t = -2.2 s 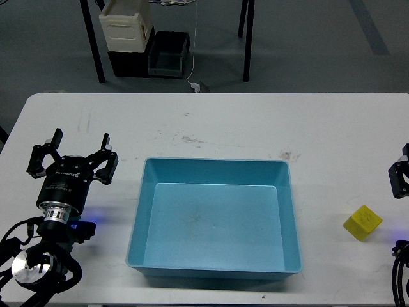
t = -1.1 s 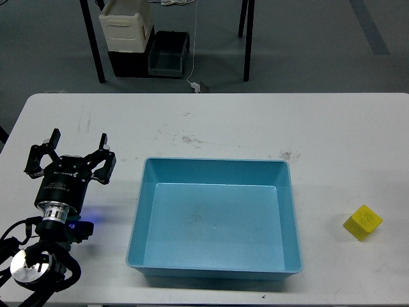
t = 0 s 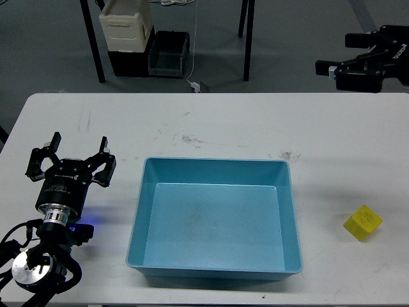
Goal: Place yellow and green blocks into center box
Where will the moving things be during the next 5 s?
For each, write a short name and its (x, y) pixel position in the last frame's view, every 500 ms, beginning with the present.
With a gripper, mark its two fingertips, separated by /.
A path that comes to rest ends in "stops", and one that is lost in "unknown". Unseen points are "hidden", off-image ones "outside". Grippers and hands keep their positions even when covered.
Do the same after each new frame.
yellow block: (362, 223) (362, 223) (362, 223) (362, 223) (361, 223) (360, 217) (346, 156) (288, 102) (238, 170) (243, 206) (240, 216)
left gripper: (58, 133)/(105, 138) (59, 135)/(106, 139) (61, 136)/(107, 140) (62, 137)/(108, 141) (61, 138)/(107, 142) (61, 140)/(107, 143) (60, 140)/(106, 144) (59, 139)/(105, 143) (57, 139)/(103, 142) (52, 134)/(99, 141) (42, 122)/(90, 138)
right gripper: (317, 67)/(346, 40) (337, 135)/(362, 102) (352, 187)/(374, 155) (362, 230)/(381, 201) (354, 237)/(373, 209) (347, 232)/(368, 207) (333, 169)/(353, 145) (276, 119)/(295, 89) (232, 186)/(242, 155) (234, 215)/(242, 184) (223, 211)/(232, 176)

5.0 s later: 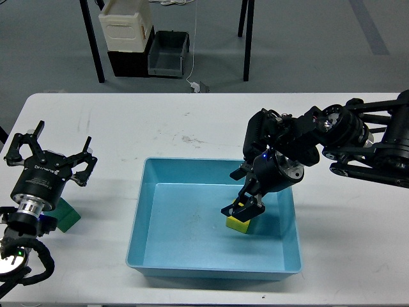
green block: (62, 214) (62, 214) (62, 214) (62, 214) (62, 214) (62, 214) (62, 214) (62, 214) (62, 214) (65, 209) (94, 170)
left gripper: (42, 122)/(89, 138) (21, 71)/(57, 100) (14, 36)/(28, 62) (47, 53)/(50, 79) (57, 125)/(69, 152) (61, 186)/(79, 216) (49, 195)/(69, 223) (55, 196)/(73, 220) (58, 198)/(74, 219) (58, 198)/(73, 217) (87, 159)/(103, 180)
right gripper: (223, 211)/(231, 176) (193, 93)/(209, 73) (232, 7)/(246, 0) (338, 32)/(358, 20) (367, 83)/(378, 80) (390, 124)/(394, 130) (388, 127)/(392, 132) (388, 129)/(391, 134) (388, 130)/(392, 135) (388, 130)/(392, 135) outside

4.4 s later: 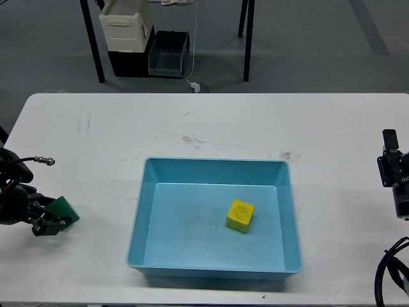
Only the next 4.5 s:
green block: (61, 214) (91, 175) (120, 136) (156, 124) (207, 188) (199, 202) (199, 217) stops
left gripper: (55, 202)/(69, 221) (84, 164)/(100, 185) (113, 125)/(131, 148) (150, 113)/(166, 138) (205, 173)/(211, 200) (200, 189)/(204, 214) (216, 169)/(218, 203) (232, 72)/(243, 82) (112, 23)/(148, 63) (38, 81)/(89, 95)
right gripper: (388, 130)/(392, 135) outside outside outside outside outside outside outside (383, 102)/(408, 104) (366, 124)/(408, 125)

